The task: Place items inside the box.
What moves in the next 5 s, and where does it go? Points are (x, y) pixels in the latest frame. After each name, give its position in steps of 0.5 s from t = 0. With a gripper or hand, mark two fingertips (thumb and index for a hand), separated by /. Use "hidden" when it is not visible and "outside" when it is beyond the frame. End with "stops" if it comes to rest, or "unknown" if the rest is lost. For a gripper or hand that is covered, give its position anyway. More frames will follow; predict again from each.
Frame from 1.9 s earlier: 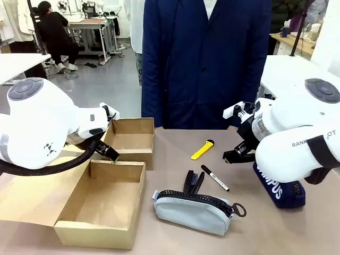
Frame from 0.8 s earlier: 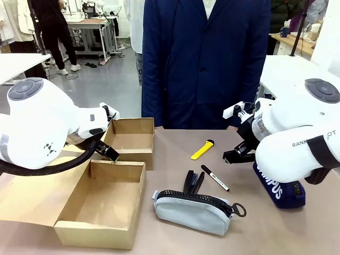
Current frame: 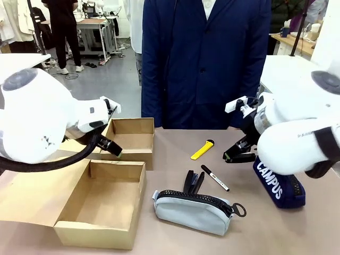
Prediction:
navy CAMPUS pencil case: (278, 178) (278, 178) (278, 178) (278, 178) (278, 178) (278, 178) (278, 178) (245, 146) (204, 105) (135, 117) (123, 137)
hand on the left: outside outside outside outside outside outside outside outside (176, 85)/(181, 95) (135, 101)/(124, 104) (128, 127)/(115, 128)
hand on the right: outside outside outside (225, 137)/(228, 143) (224, 135)/(227, 142) (232, 124)/(235, 133) (267, 165)/(280, 174) (238, 139)/(244, 144) (191, 93)/(185, 93) (198, 106)/(203, 110) (222, 133)/(225, 140)
robot's left gripper: (121, 155)/(103, 144) (76, 123)/(64, 127) outside outside outside stops
robot's right gripper: (247, 144)/(228, 155) (288, 119)/(270, 108) outside outside outside outside outside outside outside (313, 152)/(295, 127) (262, 170)/(236, 156)

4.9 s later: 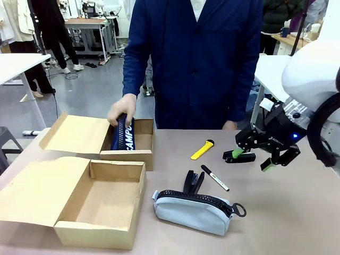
black stapler: (239, 156) (239, 156) (239, 156) (239, 156) (239, 156) (239, 156) (239, 156) hidden hidden (146, 120) (143, 136)
hand on the left: (127, 126)/(115, 126) (131, 131)/(114, 136) outside outside outside outside outside (168, 128)/(161, 134) (192, 96)/(189, 106) (158, 113)/(147, 127) (150, 131)/(136, 142)
hand on the right: (223, 133)/(226, 140) (217, 134)/(221, 141) outside outside outside outside (237, 166)/(248, 168) (224, 149)/(232, 155) (201, 98)/(201, 106) (212, 107)/(213, 114) outside
robot's right gripper: (262, 169)/(236, 156) (263, 170)/(237, 156) (227, 171)/(200, 163) (213, 184)/(185, 181) (208, 188)/(181, 186) (208, 193)/(182, 191) (197, 195)/(191, 194) (194, 195)/(193, 194) stops

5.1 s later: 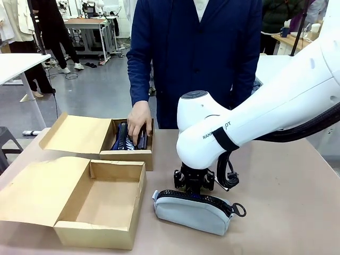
black stapler: (194, 185) (194, 169) (196, 165) (198, 161) (143, 184) (116, 191) (114, 191) (116, 198) (117, 204) (114, 205) (113, 206)
yellow utility knife: hidden hidden hidden hidden (202, 150) (202, 150) (202, 150) (202, 150) (201, 149) (200, 147) (191, 145)
hand on the left: (149, 134)/(135, 145) (150, 120)/(142, 130) outside outside outside outside outside outside outside (193, 147)/(200, 152) (189, 144)/(194, 150)
robot's right gripper: (194, 195)/(193, 195) (194, 177)/(193, 176) (203, 172)/(202, 172) (196, 171)/(195, 171) (137, 193)/(136, 193) (118, 201)/(118, 201) (127, 197)/(114, 200) (130, 195)/(110, 200) (133, 192)/(104, 199) stops

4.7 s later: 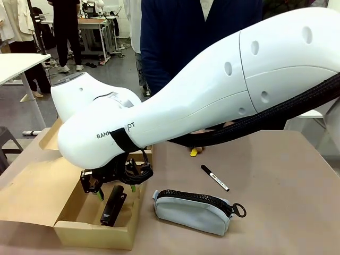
yellow utility knife: (199, 146) (185, 145) (171, 144) (157, 143) (143, 142) (134, 141) stops
hand on the left: (193, 147)/(200, 152) (185, 142)/(190, 148) (177, 138)/(179, 144) (169, 133)/(168, 140) (161, 129)/(158, 135) (156, 126)/(151, 133) outside outside outside outside outside
robot's right gripper: (133, 191)/(103, 198) (132, 193)/(101, 200) (144, 189)/(110, 196) (177, 170)/(144, 166) (219, 165)/(193, 147) (219, 165)/(193, 147) (219, 165)/(193, 147) (254, 150)/(238, 123) outside outside outside

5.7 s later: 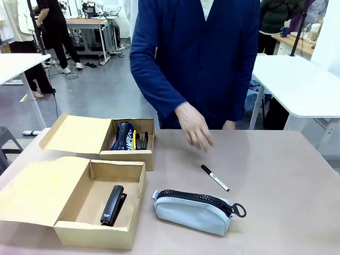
black and white marker: (215, 178) (215, 178) (209, 146) (156, 138) (113, 133) (111, 144) stops
light blue pencil case: (193, 212) (193, 212) (193, 212) (193, 212) (193, 212) (193, 212) (193, 212) (193, 212) (194, 212) (200, 208) (218, 204)
hand on the left: (205, 139)/(212, 145) (217, 175)/(225, 182) (209, 142)/(218, 147) (160, 133)/(160, 140) (122, 124)/(115, 134) (131, 119)/(121, 129) (154, 122)/(147, 128) outside outside outside outside
robot's right gripper: outside outside outside (285, 165)/(270, 147) (232, 183)/(213, 192) (217, 185)/(197, 200) (207, 197)/(191, 216) (198, 214)/(194, 219) (196, 215)/(196, 215) (200, 211)/(199, 212) (214, 200)/(213, 200)

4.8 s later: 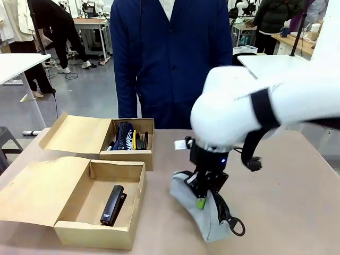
light blue pencil case: (203, 206) (240, 200) (220, 181) (273, 196) (286, 193) (278, 202) (271, 205) (233, 200) (176, 190) (136, 189) (113, 192)
small lidded cardboard box: (105, 140) (105, 140) (105, 140) (106, 135) (127, 135) (127, 141) stops
hand on the left: outside outside (114, 112)/(117, 120) (94, 100)/(97, 112) (135, 90)/(121, 102) (140, 116)/(145, 114) (144, 127)/(149, 125) outside outside outside outside
hand on the right: outside (204, 125)/(207, 130) (124, 119)/(117, 128) (91, 131)/(86, 152) (126, 115)/(110, 134) (149, 138)/(148, 147) (150, 142)/(152, 152) outside outside outside (217, 132)/(221, 139)
robot's right gripper: (202, 207)/(200, 208) (237, 198)/(235, 198) (218, 181)/(216, 180) (258, 195)/(256, 194) (277, 191)/(276, 190) (271, 202)/(269, 201) (268, 207)/(266, 206) (208, 186)/(206, 185) (153, 185)/(151, 184) (143, 185)/(142, 184) (115, 185)/(113, 185)

